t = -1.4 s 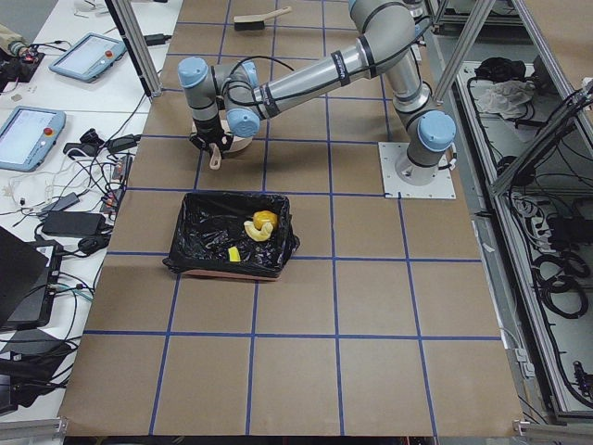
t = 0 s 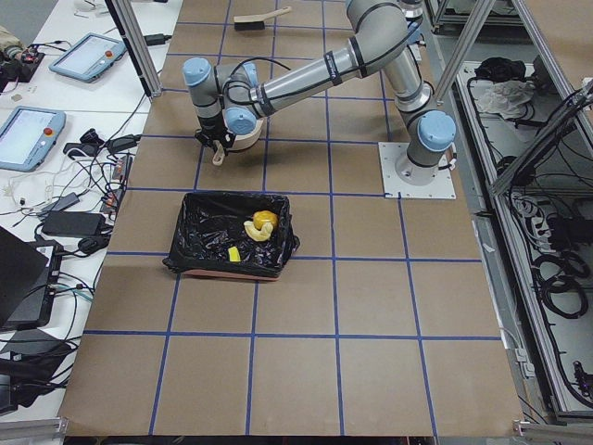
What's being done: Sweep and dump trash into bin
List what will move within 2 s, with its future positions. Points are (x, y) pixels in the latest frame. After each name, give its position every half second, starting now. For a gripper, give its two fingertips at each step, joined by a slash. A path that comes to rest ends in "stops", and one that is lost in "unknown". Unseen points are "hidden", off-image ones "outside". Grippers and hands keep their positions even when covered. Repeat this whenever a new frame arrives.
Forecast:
robot's left gripper: (218, 154)/(227, 155) (212, 150)/(232, 150) (205, 125)/(228, 125) (218, 92)/(239, 85) (251, 78)/(260, 62)

